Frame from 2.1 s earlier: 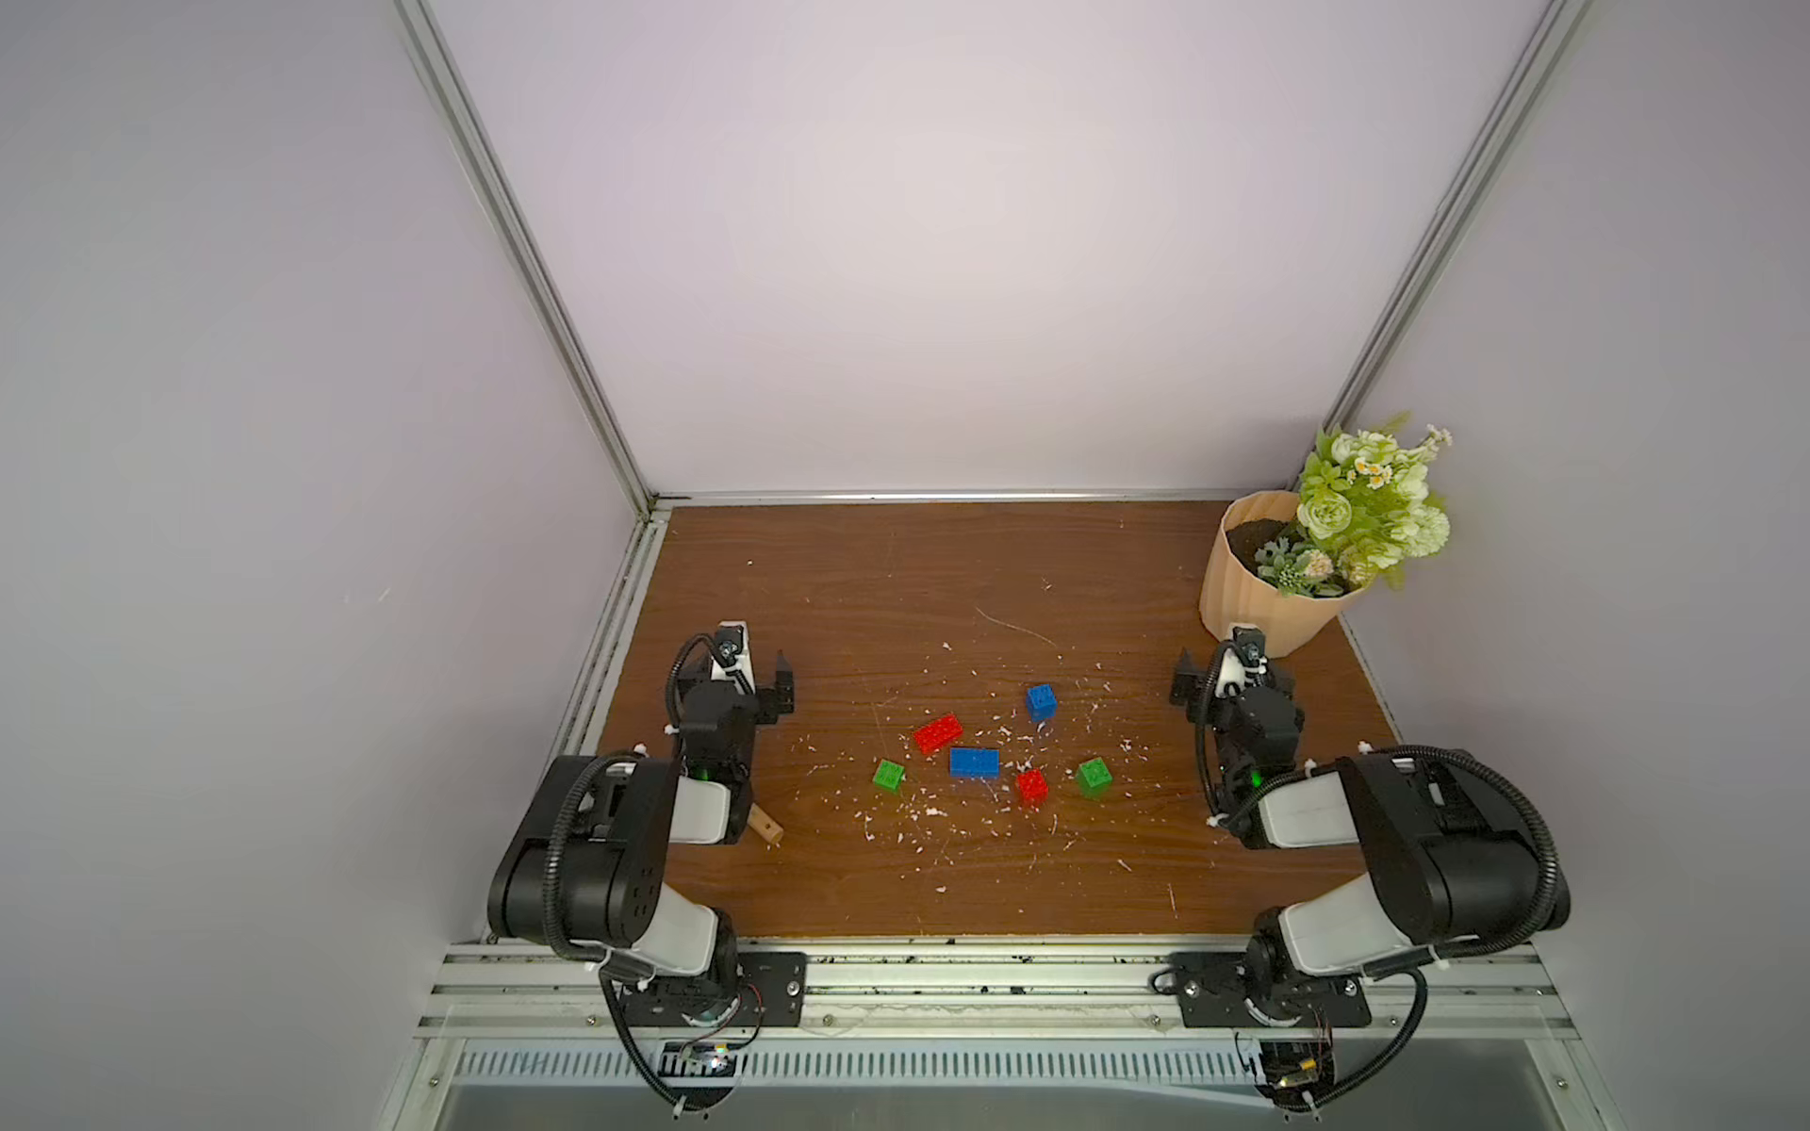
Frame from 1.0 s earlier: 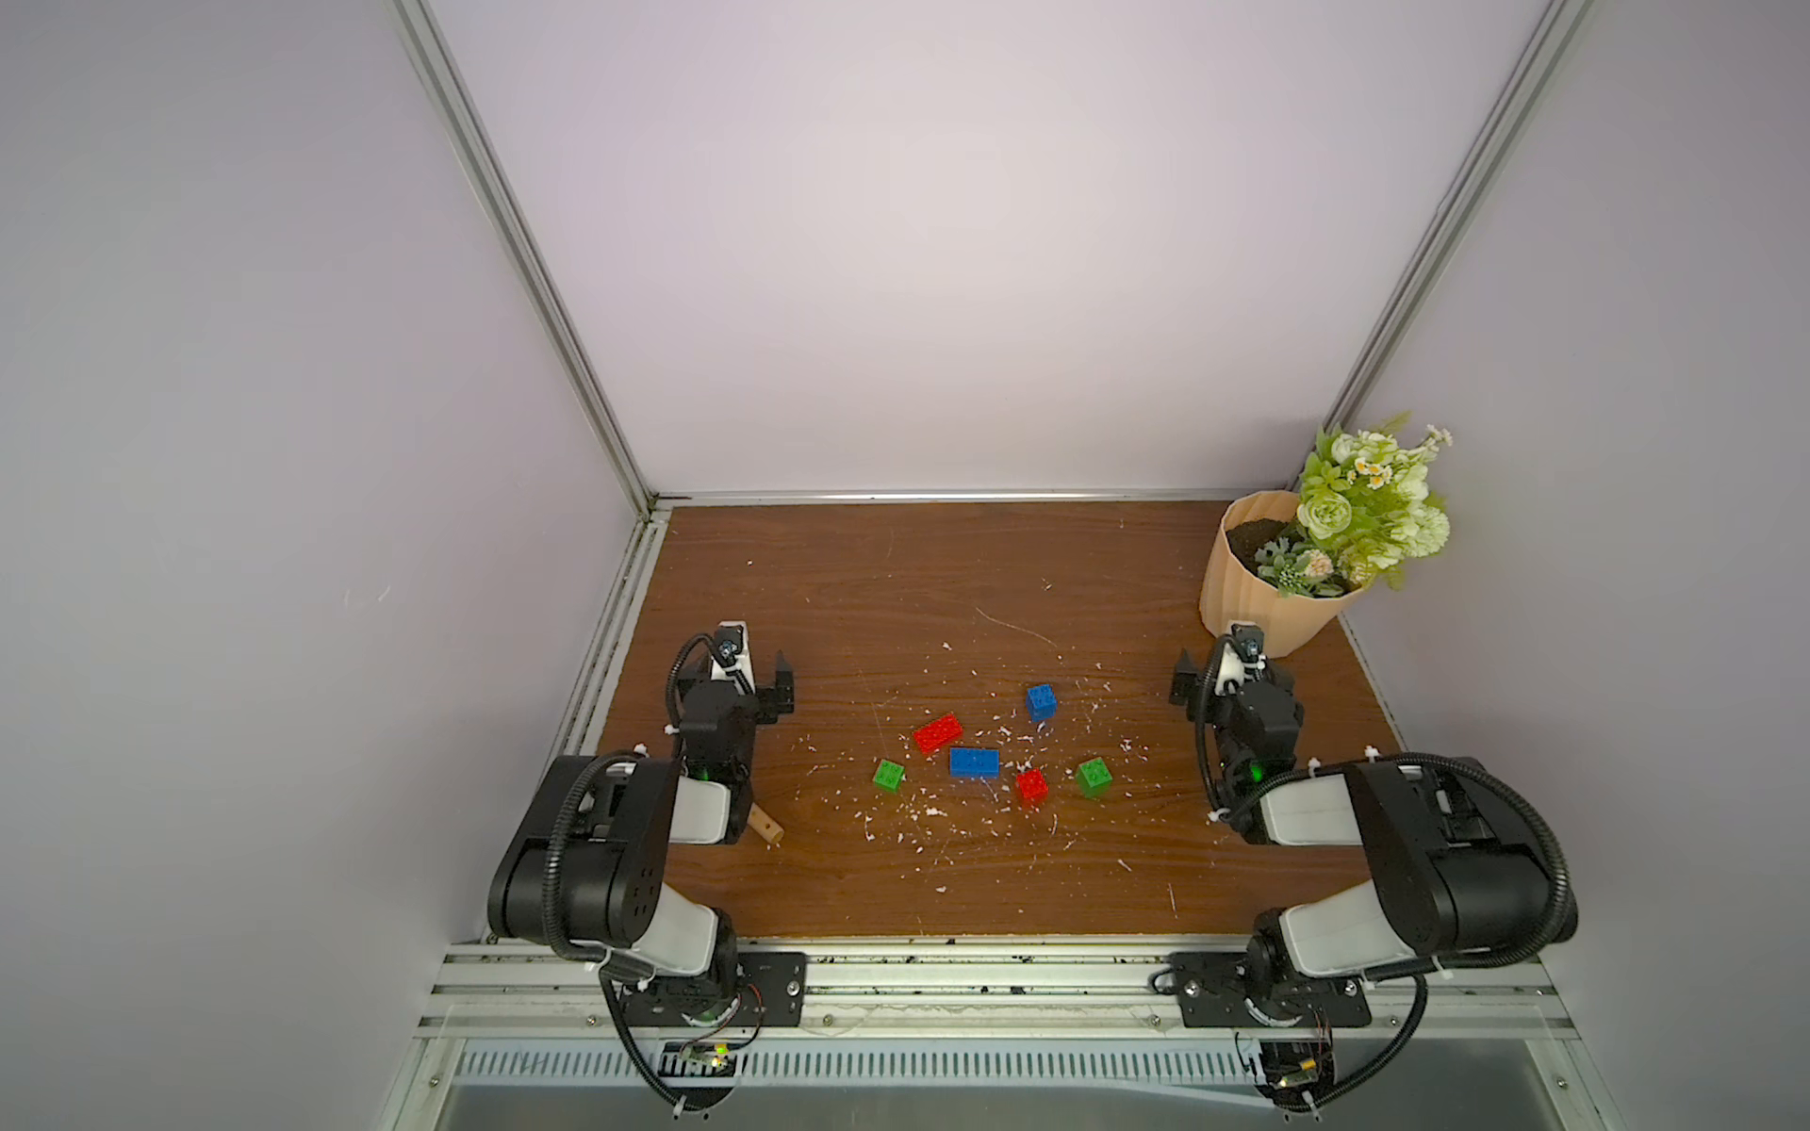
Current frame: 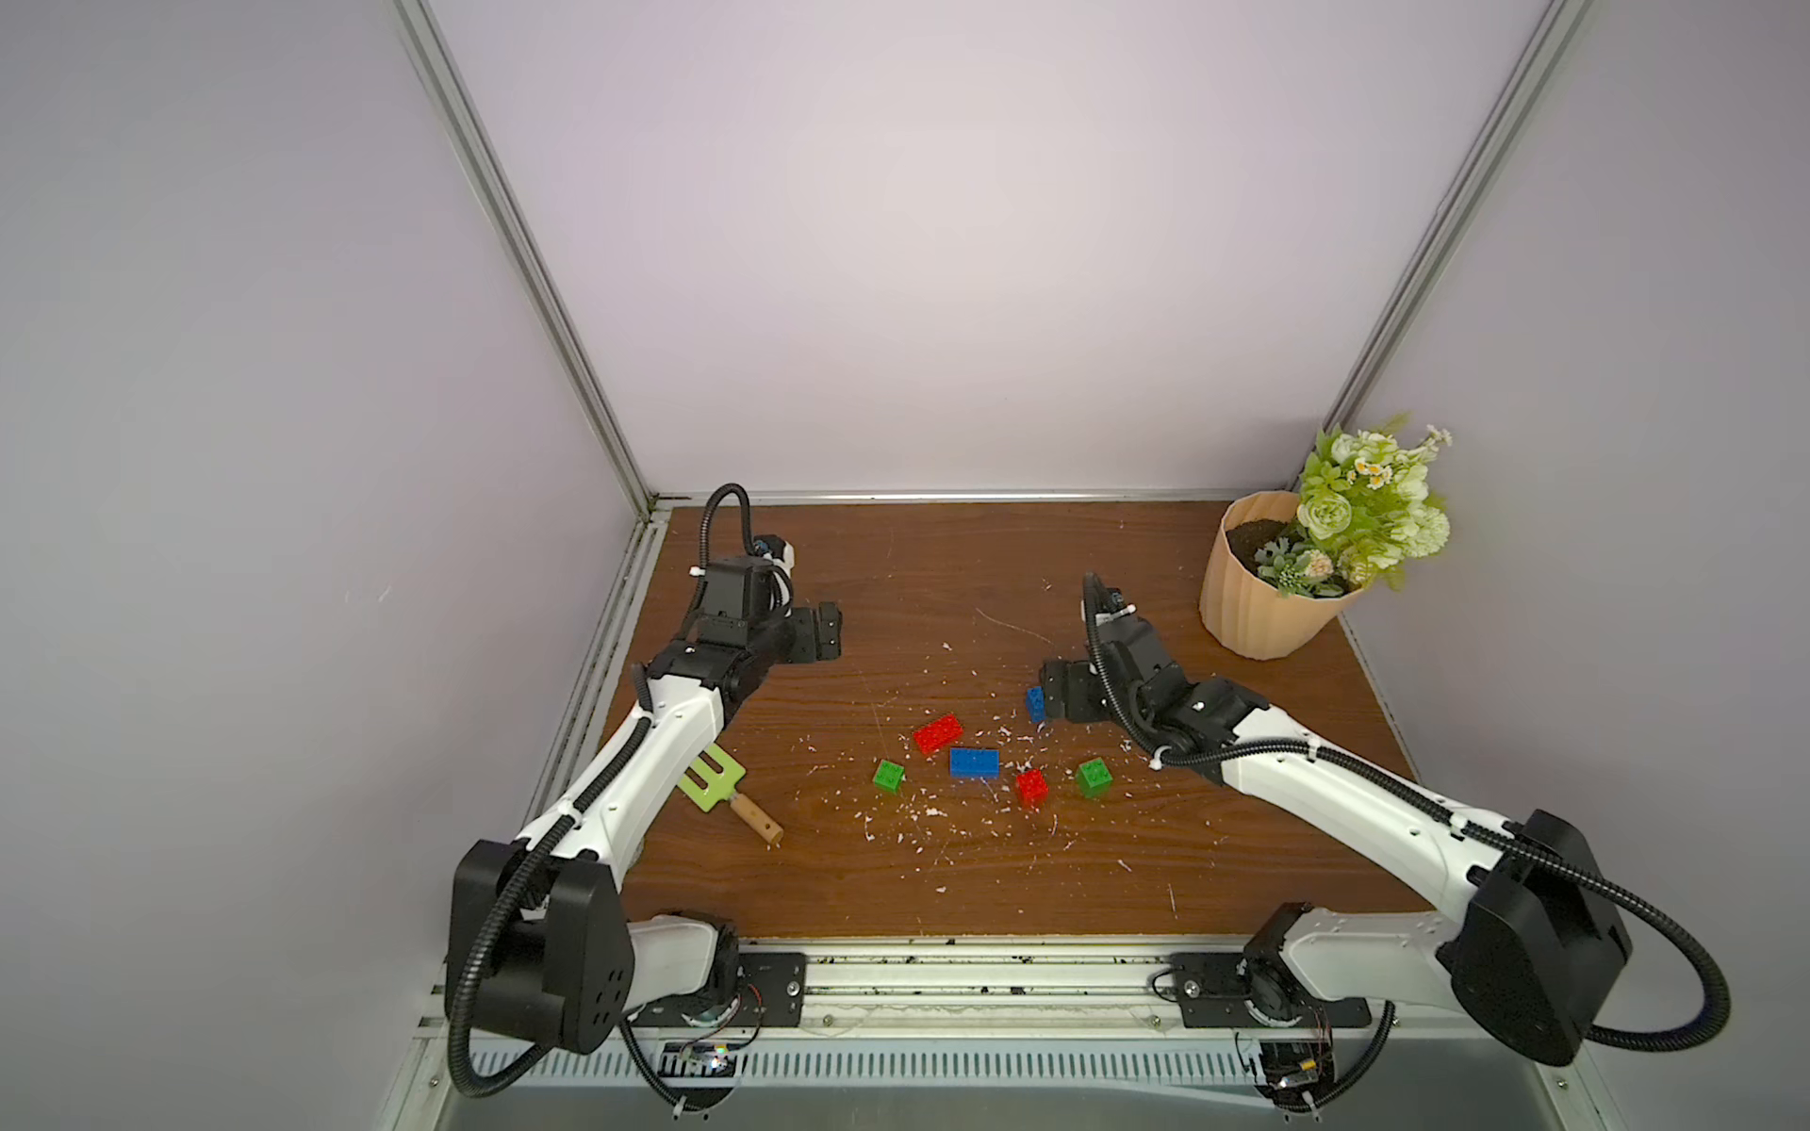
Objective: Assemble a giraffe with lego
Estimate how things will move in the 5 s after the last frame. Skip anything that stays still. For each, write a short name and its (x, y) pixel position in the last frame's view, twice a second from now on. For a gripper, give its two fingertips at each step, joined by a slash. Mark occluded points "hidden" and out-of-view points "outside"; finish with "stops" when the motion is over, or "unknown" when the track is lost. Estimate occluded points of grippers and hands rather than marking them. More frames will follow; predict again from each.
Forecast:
robot's left gripper: (770, 618)/(837, 616) (799, 661)/(861, 661) (811, 684)/(870, 685) (815, 683)/(873, 683) (818, 681)/(876, 682) (820, 682)/(877, 683) (833, 687)/(889, 690) (883, 705)/(934, 718) stops
robot's right gripper: (1040, 675)/(1106, 672) (971, 741)/(1031, 733) (941, 749)/(999, 740) (945, 757)/(1002, 750) (947, 762)/(1001, 755) (953, 761)/(1001, 754) (961, 749)/(1006, 743) (1000, 676)/(1045, 671) (1029, 667)/(1071, 656) (1034, 688)/(1074, 675) (1032, 693)/(1072, 679)

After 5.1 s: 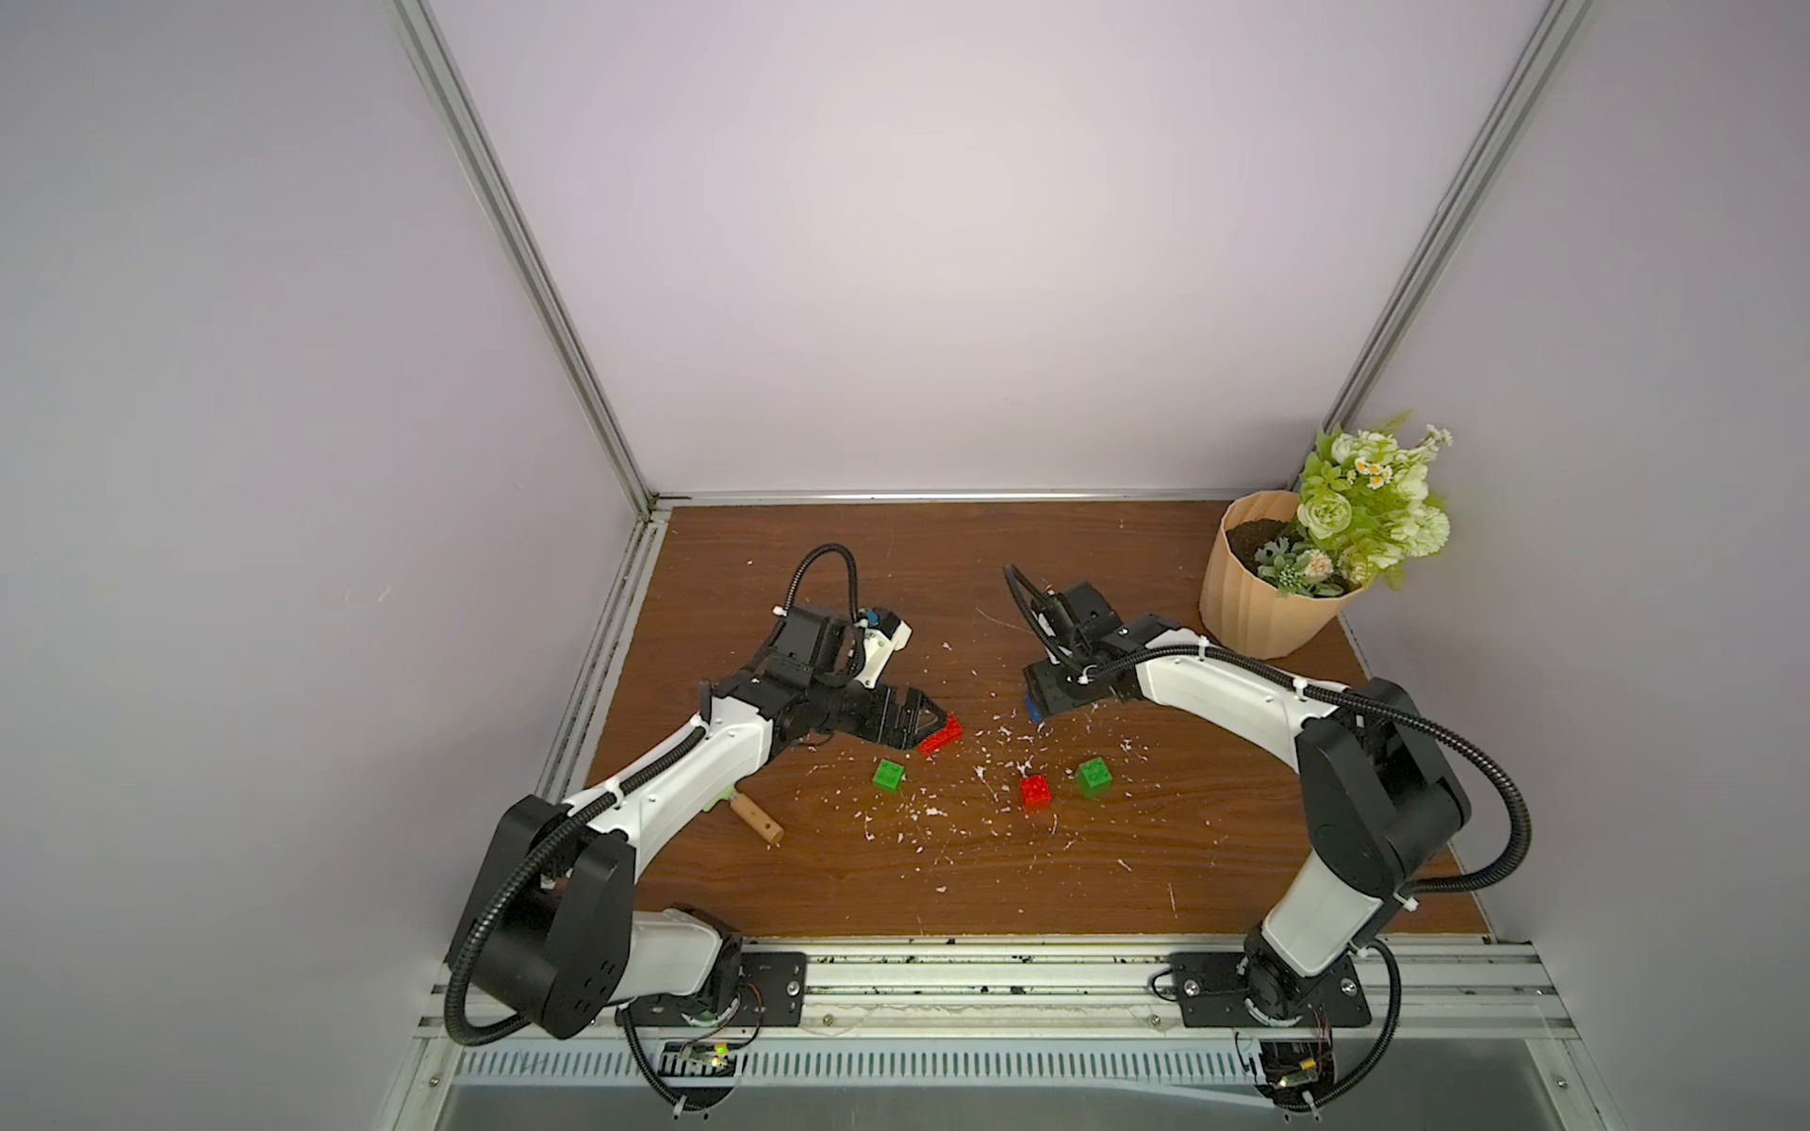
small blue lego brick: (1041, 701) (1041, 701) (1041, 701) (1043, 700) (1046, 700) (1042, 710) (1016, 732) (994, 782) hidden hidden hidden
robot's right gripper: (1032, 693)/(1072, 679) (1029, 691)/(1069, 679) (1029, 691)/(1069, 679) (1038, 687)/(1078, 677) (1040, 688)/(1079, 677) (1038, 690)/(1078, 680) (1002, 710)/(1045, 697) (989, 780)/(1034, 769) (984, 797)/(1030, 789) stops

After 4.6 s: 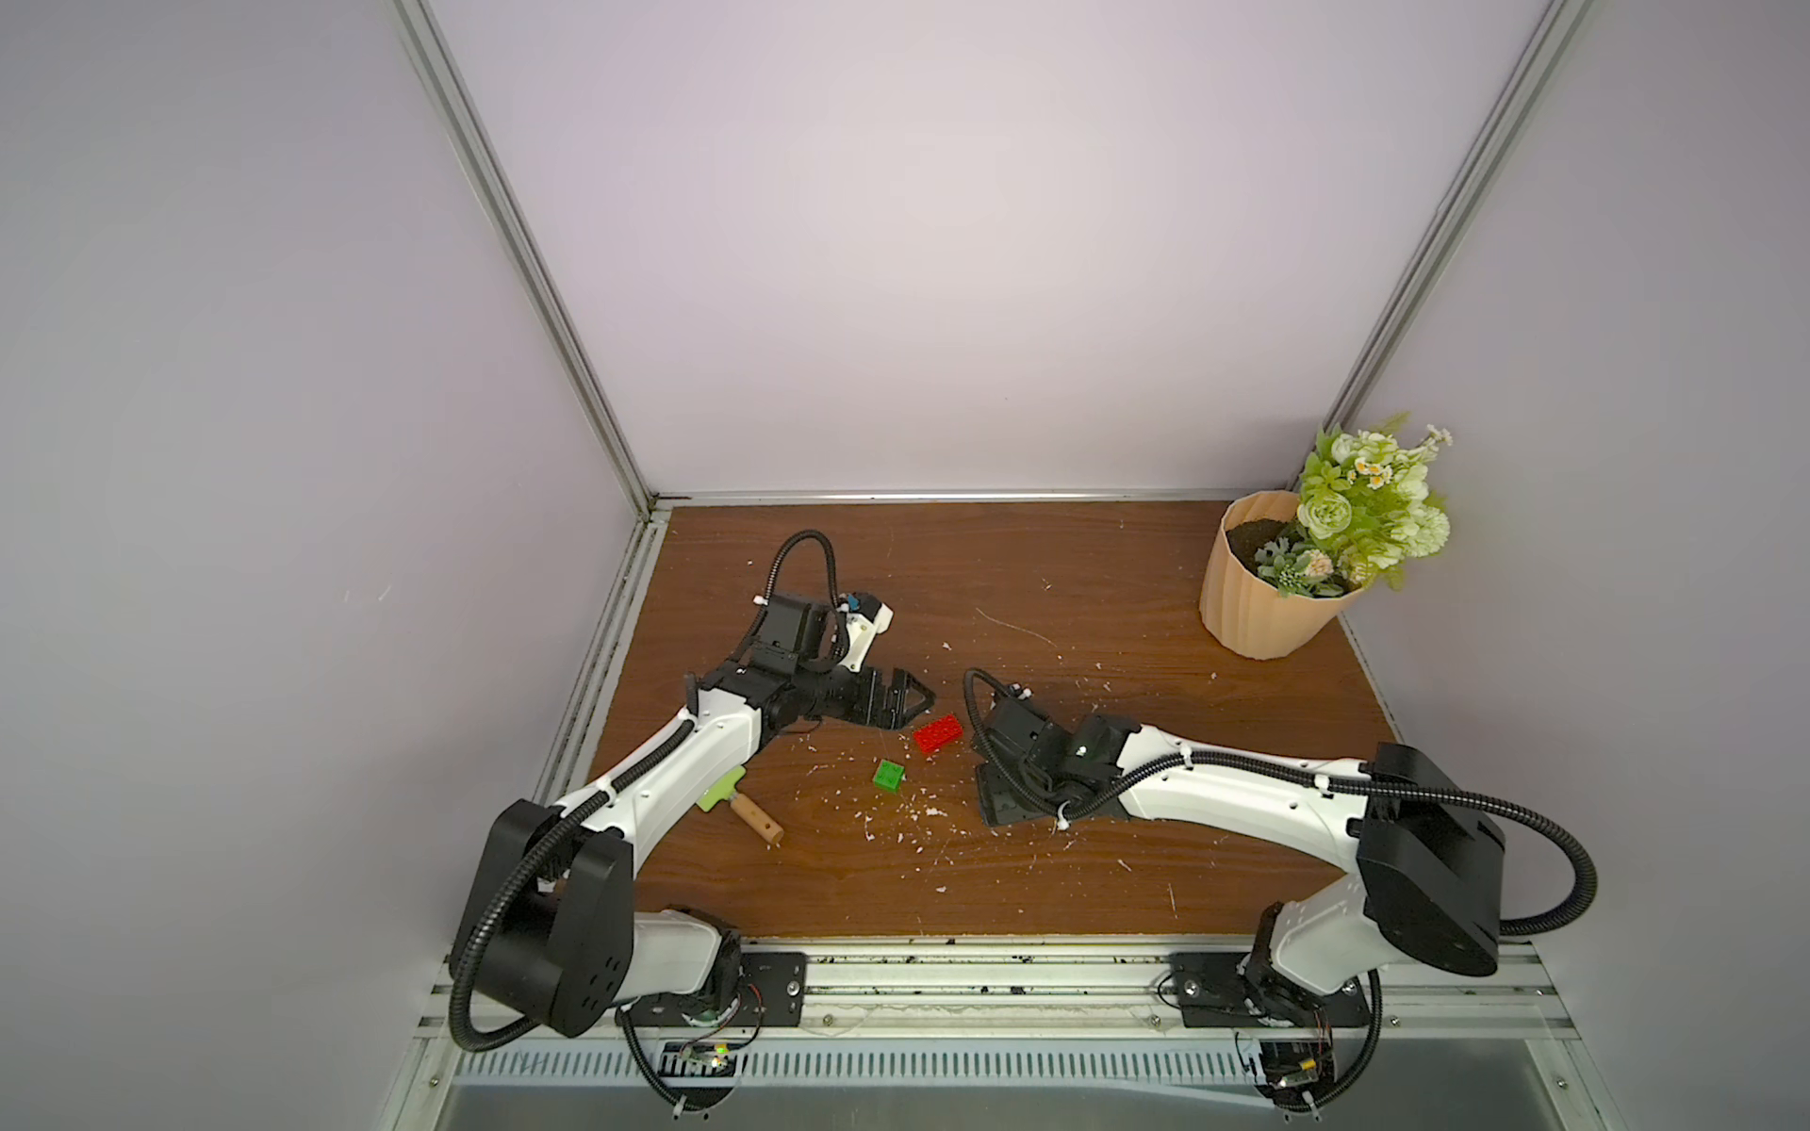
robot's right gripper: (983, 797)/(1029, 789) (983, 797)/(1029, 787) (984, 794)/(1029, 784) (985, 797)/(1030, 787) (987, 798)/(1032, 786) (997, 741)/(1041, 735) (1002, 715)/(1045, 709) (1003, 718)/(1051, 710) (994, 700)/(1053, 689) (1032, 680)/(1039, 679) (1052, 700)/(1052, 700)

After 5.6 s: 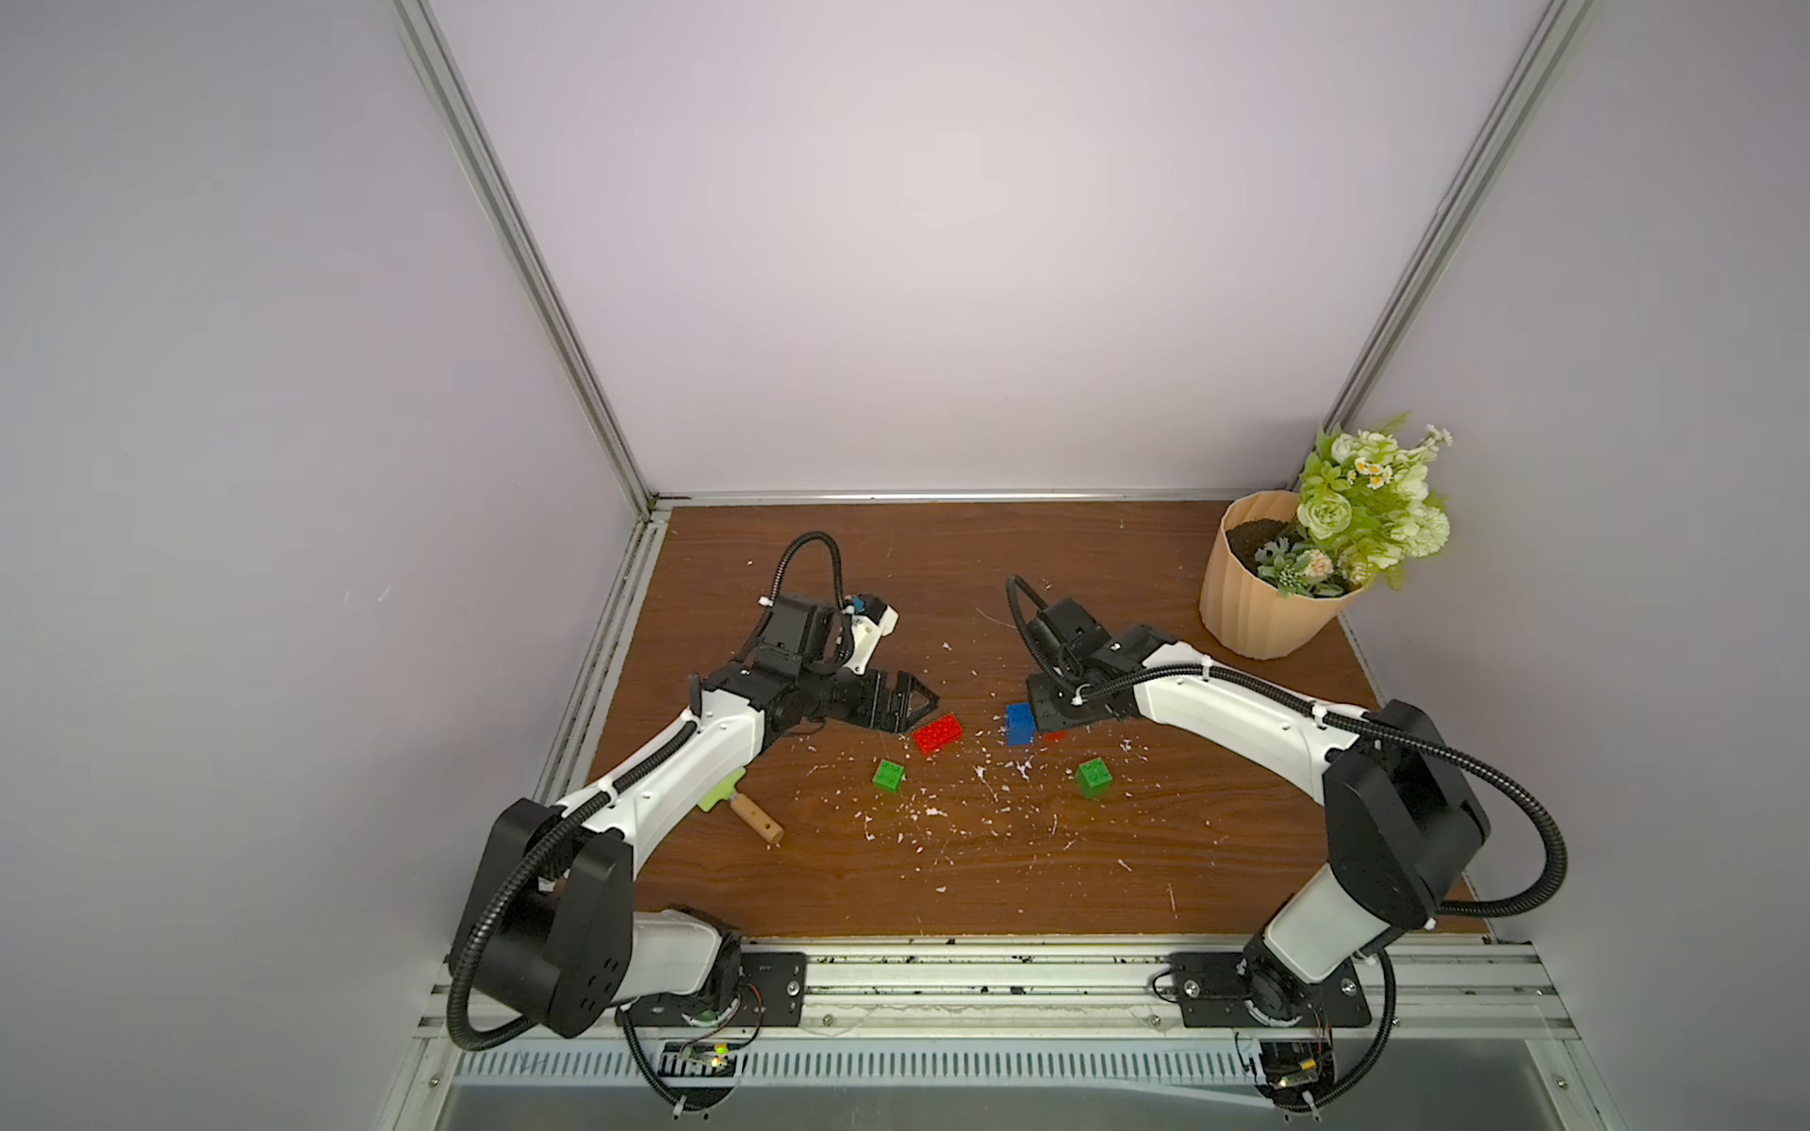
robot's right gripper: (1051, 707)/(1052, 706) (1052, 711)/(1052, 711) (1052, 709)/(1053, 709) (1046, 699)/(1052, 698) (1031, 686)/(1070, 679) (1057, 743)/(1114, 730) (1071, 777)/(1117, 766) (1070, 773)/(1103, 765) (1074, 772)/(1100, 766) (1078, 774)/(1098, 769) (1061, 720)/(1084, 717)

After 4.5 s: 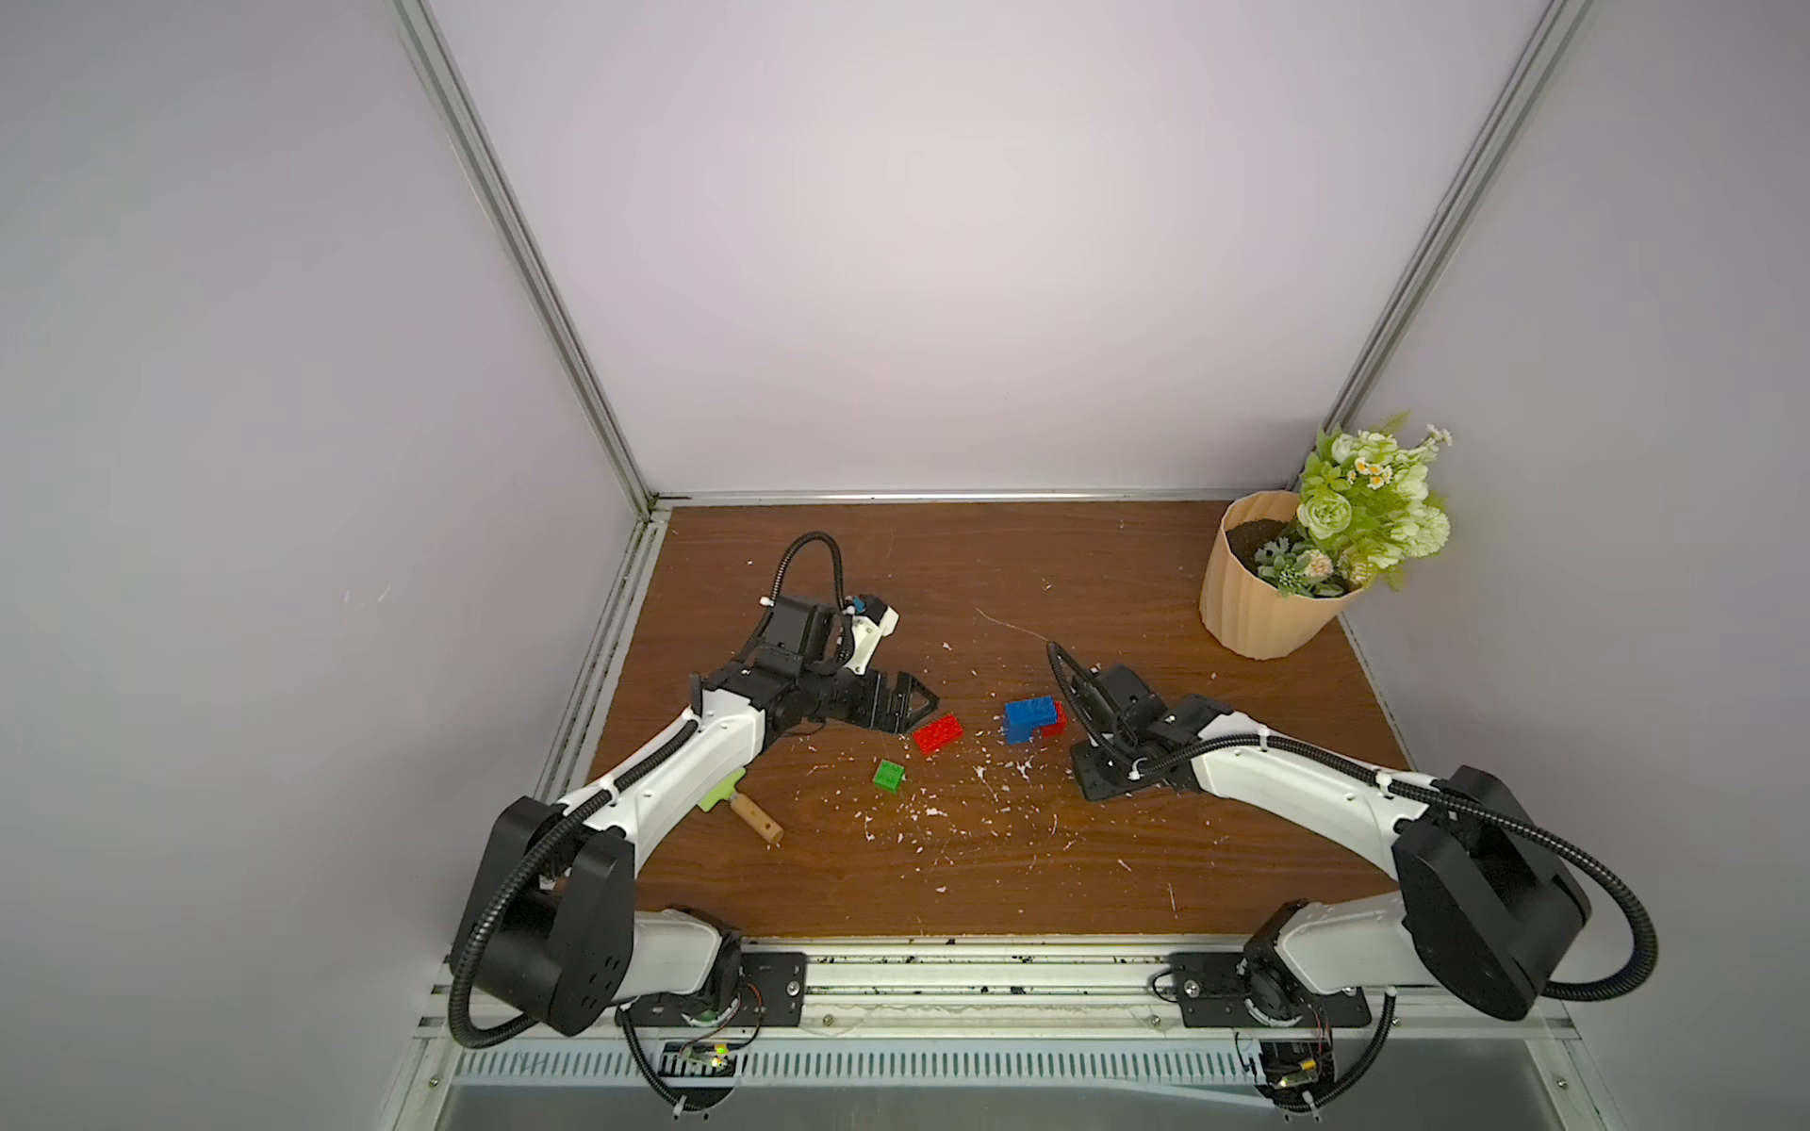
robot's right gripper: (1078, 774)/(1098, 769) (1061, 720)/(1084, 717) (1013, 697)/(1035, 694) (1006, 700)/(1028, 697) (1008, 700)/(1029, 696) (1008, 701)/(1029, 698) (1008, 702)/(1029, 699) (1008, 704)/(1030, 700) (1007, 702)/(1029, 699) (995, 697)/(1036, 690) (955, 675)/(1008, 659)

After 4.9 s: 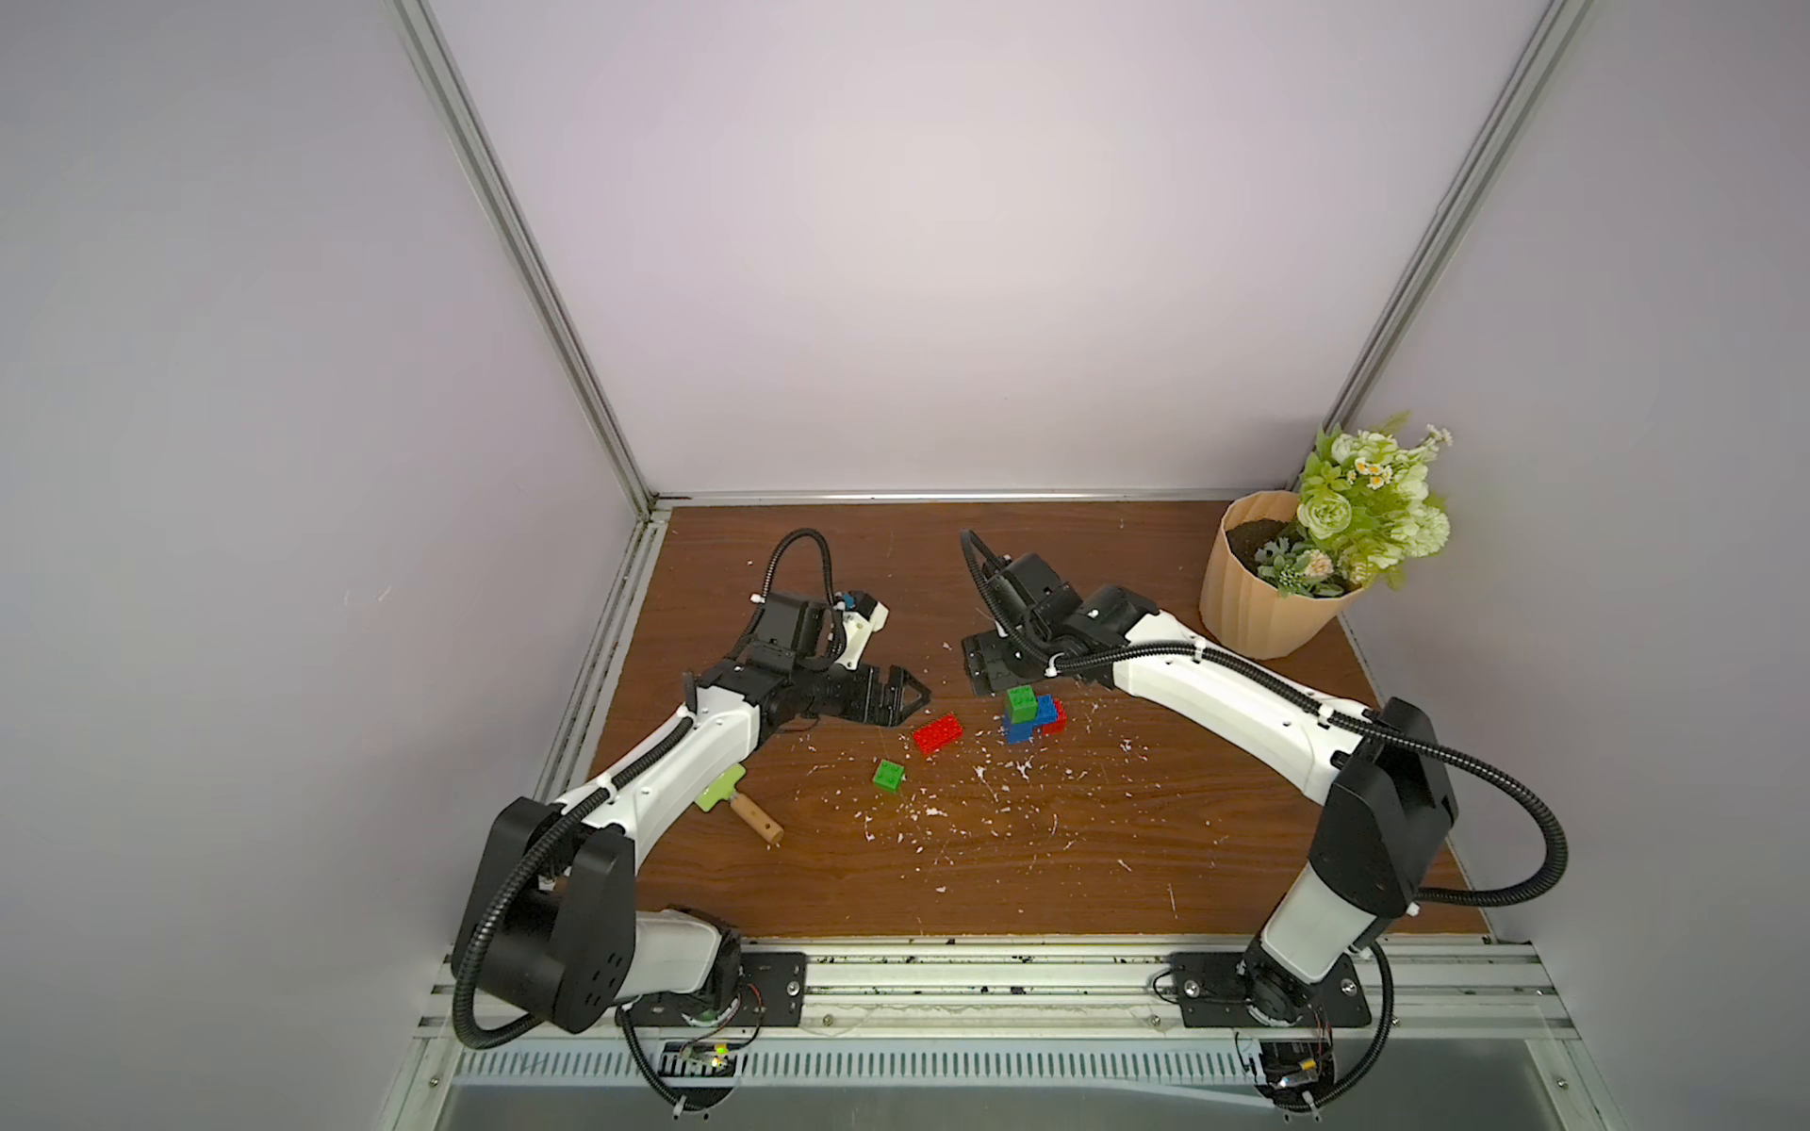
robot's left gripper: (877, 687)/(928, 695) (846, 677)/(898, 677) (827, 678)/(881, 673) stops
robot's right gripper: (966, 671)/(1020, 657) (923, 701)/(972, 677) (918, 731)/(965, 704) (917, 746)/(962, 719) (913, 744)/(954, 718) (911, 742)/(954, 715) (910, 745)/(951, 717) (911, 749)/(952, 720) (913, 747)/(952, 721) (920, 738)/(956, 715) (920, 735)/(964, 712)

